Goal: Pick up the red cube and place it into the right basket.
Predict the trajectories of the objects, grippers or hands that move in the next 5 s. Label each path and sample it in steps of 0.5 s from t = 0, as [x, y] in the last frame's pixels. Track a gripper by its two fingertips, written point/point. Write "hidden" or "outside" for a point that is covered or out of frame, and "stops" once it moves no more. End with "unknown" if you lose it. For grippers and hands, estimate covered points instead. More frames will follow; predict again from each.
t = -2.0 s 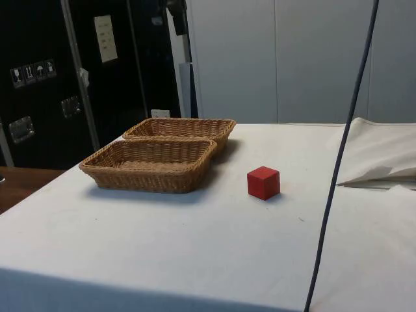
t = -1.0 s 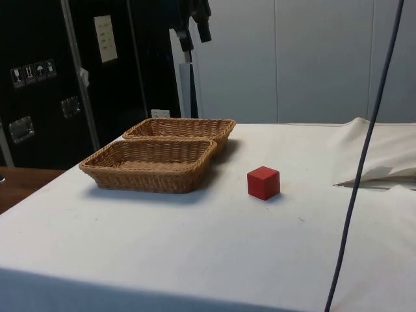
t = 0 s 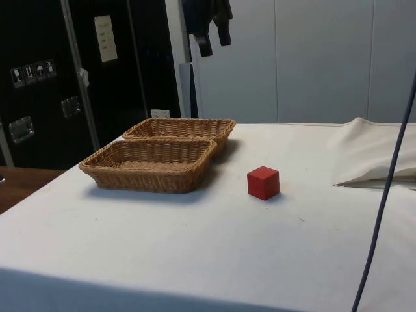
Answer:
black gripper: [207, 55]/[226, 44] [217, 65]/[236, 53] [227, 90]/[249, 76] [237, 113]/[260, 98] [245, 132]/[271, 116] [253, 149]/[280, 133] [257, 158]/[284, 143] [257, 163]/[283, 148] [254, 168]/[281, 154] [251, 174]/[279, 161] [252, 183]/[280, 168]

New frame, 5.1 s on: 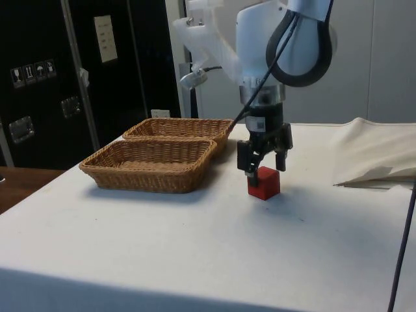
red cube: [263, 183] [266, 181] [260, 173] [251, 155] [243, 140] [234, 127] [224, 116] [213, 105] [202, 98] [190, 101] [184, 113]
black gripper: [253, 185]/[281, 170] [259, 187]/[276, 175] [253, 179]/[270, 167] [244, 160]/[262, 150] [236, 145]/[253, 135] [228, 132]/[243, 122] [218, 121]/[233, 112] [208, 110]/[222, 101] [197, 103]/[210, 94] [185, 106]/[197, 97] [179, 118]/[192, 109]

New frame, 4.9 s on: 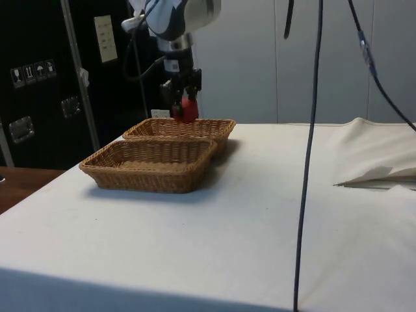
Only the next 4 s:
red cube: [185, 111] [181, 122] [179, 131] [174, 136] stops
black gripper: [179, 116]/[193, 107] [175, 127]/[190, 117] [171, 133]/[187, 125] [166, 134]/[189, 123] [164, 121]/[187, 111] [159, 107]/[180, 97] [152, 98]/[174, 89] [148, 93]/[170, 83] [146, 92]/[168, 82]

